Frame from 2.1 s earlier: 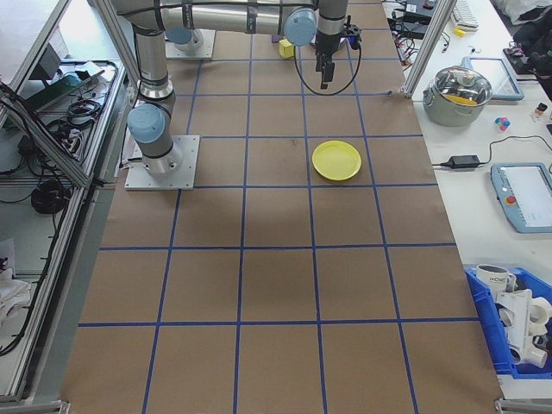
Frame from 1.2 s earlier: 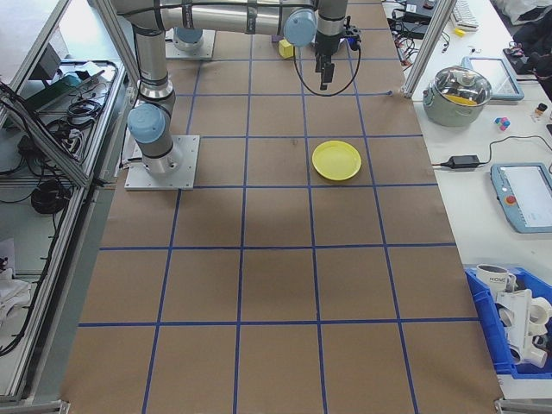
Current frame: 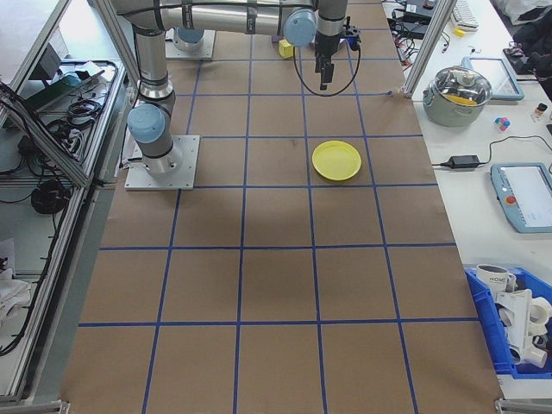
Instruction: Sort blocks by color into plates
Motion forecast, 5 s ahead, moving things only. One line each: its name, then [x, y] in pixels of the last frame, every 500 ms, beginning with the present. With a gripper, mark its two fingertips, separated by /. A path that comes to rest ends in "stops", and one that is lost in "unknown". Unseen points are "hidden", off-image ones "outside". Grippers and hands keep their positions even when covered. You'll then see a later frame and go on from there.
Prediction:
robot's left gripper: [287, 18]/[289, 28] [283, 23]/[285, 33] [280, 32]/[281, 35] [278, 35]/[278, 36] [284, 18]/[284, 19] [314, 11]/[314, 13] [323, 24]/[323, 28] [326, 21]/[326, 30] [329, 19]/[329, 28] [327, 6]/[327, 16] [307, 23]/[313, 33]

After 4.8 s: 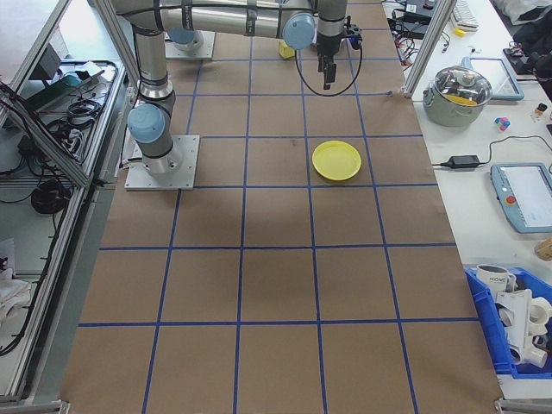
yellow block: [286, 48] [286, 48] [286, 48] [286, 49] [287, 51] [287, 53] [283, 67] [277, 83] [275, 92] [277, 96] [280, 99]
robot's left gripper: [318, 14]/[322, 24] [298, 32]/[305, 42] [291, 39]/[298, 49] [289, 48]/[293, 53] [291, 50]/[291, 50] [289, 52]/[289, 52] [286, 70]/[286, 70] [280, 87]/[280, 87] [279, 95]/[278, 101] [284, 93]/[283, 106] [285, 92]/[284, 103]

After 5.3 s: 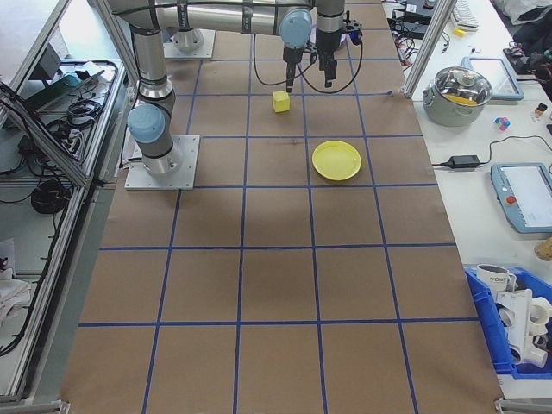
robot's left gripper: [290, 83]/[289, 94] [301, 31]/[300, 41] outside outside outside outside outside outside outside outside outside
robot's right gripper: [323, 70]/[328, 86] [322, 75]/[327, 91] [317, 76]/[322, 92] [306, 70]/[314, 85] [297, 75]/[306, 90] [290, 84]/[298, 98] [286, 81]/[293, 96] [283, 86]/[290, 102] [280, 92]/[287, 107] [281, 105]/[281, 105] [284, 104]/[284, 104]

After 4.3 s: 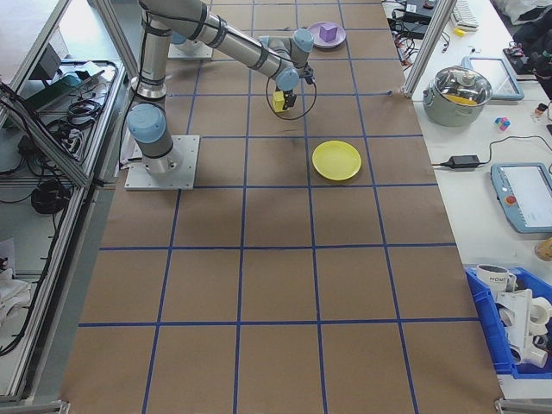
yellow block: [281, 101] [284, 98] [288, 96] [313, 99] [332, 117] [342, 136] [343, 144] [344, 151] stops
robot's right gripper: [280, 99]/[283, 107] [282, 105]/[282, 105] [291, 98]/[291, 98] [316, 97]/[316, 97] [336, 120]/[336, 120] [347, 143]/[347, 143] [336, 148]/[340, 157] [339, 141]/[348, 158] [344, 130]/[354, 146] [335, 99]/[337, 117] [324, 84]/[326, 101]

